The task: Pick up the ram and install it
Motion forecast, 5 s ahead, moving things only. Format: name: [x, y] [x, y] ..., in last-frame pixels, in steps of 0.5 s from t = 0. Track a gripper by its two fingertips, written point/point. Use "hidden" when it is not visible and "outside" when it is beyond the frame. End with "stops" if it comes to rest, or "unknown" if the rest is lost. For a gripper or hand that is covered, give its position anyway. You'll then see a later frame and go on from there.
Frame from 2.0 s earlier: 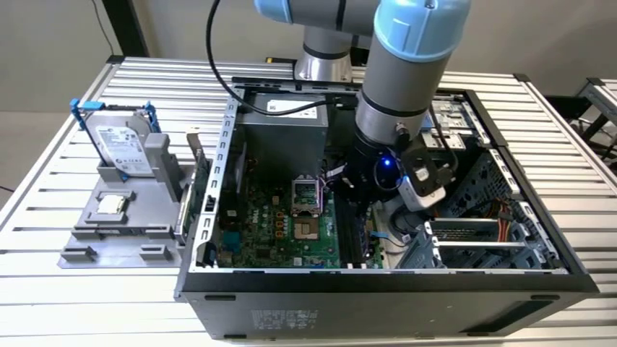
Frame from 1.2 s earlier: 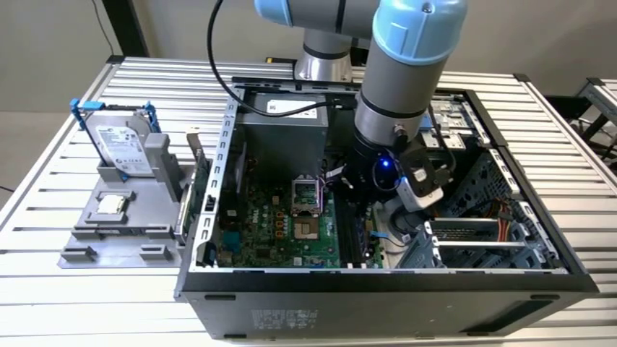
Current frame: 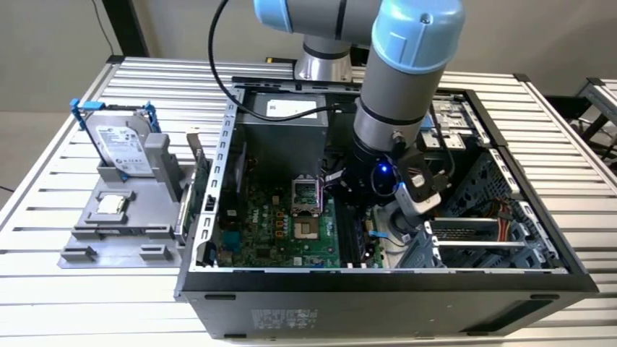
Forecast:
gripper: [357, 216]/[357, 216] [357, 216]/[357, 216] [384, 211]/[332, 211] [385, 209]/[333, 208] [389, 201]/[335, 200] [362, 200]/[362, 200] stops

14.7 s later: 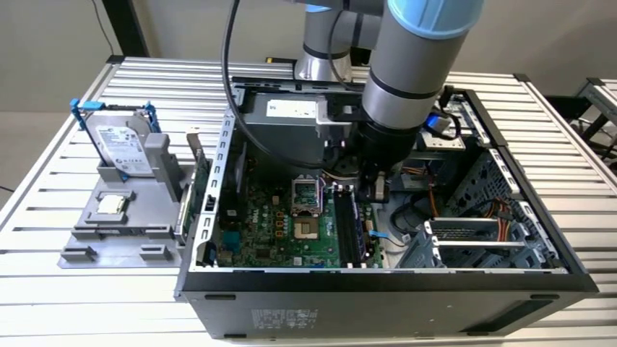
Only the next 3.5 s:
gripper: [360, 199]/[360, 199] [363, 203]/[363, 203] [362, 208]/[362, 208] [362, 214]/[362, 214] [361, 219]/[361, 219] [360, 222]/[360, 222] [362, 215]/[362, 215] [365, 207]/[365, 207]

